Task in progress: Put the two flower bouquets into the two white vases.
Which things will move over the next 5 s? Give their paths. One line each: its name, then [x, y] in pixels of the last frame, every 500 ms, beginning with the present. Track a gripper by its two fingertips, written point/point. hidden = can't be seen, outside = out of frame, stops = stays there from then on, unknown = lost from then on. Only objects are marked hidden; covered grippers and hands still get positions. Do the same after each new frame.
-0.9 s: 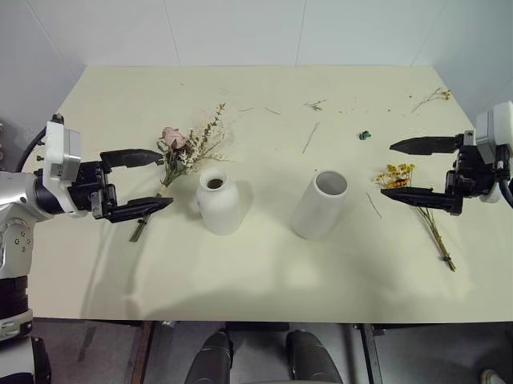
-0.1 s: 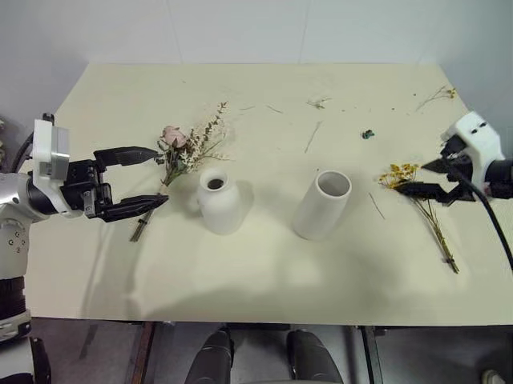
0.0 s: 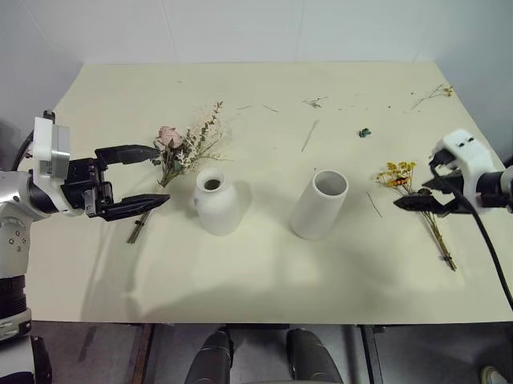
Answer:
yellow flower bouquet: [413, 204] [413, 204] [413, 204] [417, 128] [421, 52] [386, 70] [340, 108] [308, 159] stops
left gripper: [160, 152]/[171, 196] [165, 165]/[176, 211] [166, 168]/[176, 217] [168, 156]/[178, 205] [169, 145]/[180, 193] [172, 136]/[182, 183] [172, 130]/[183, 178] [152, 127]/[167, 167] [119, 160]/[142, 177] [145, 197]/[157, 203] [146, 205]/[151, 208]
right gripper: [422, 185]/[393, 202] [429, 206]/[420, 211] [417, 222]/[410, 227] [414, 159]/[409, 163] [410, 96]/[407, 99] [376, 101]/[371, 107] [340, 132]/[332, 141] [352, 138]/[338, 170] [397, 148]/[394, 190] [371, 154]/[382, 208] [360, 167]/[372, 222]

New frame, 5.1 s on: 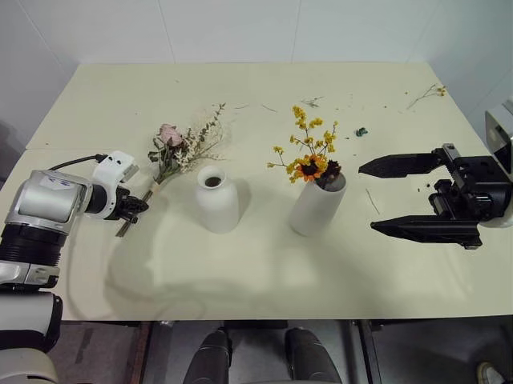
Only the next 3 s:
pink rose bouquet: [176, 159] [147, 46] [161, 35] [172, 30] [186, 57] [205, 101] [207, 106]
left gripper: [145, 205]/[149, 207] [146, 124]/[149, 127] [178, 118]/[182, 123] [201, 117]/[204, 122] [203, 134]/[212, 142] [177, 138]/[206, 164] [150, 153]/[165, 190]
right gripper: [358, 170]/[370, 225] [361, 159]/[365, 211] [358, 162]/[359, 210] [356, 162]/[355, 206] [353, 160]/[350, 204] [351, 154]/[348, 198] [346, 158]/[345, 202]

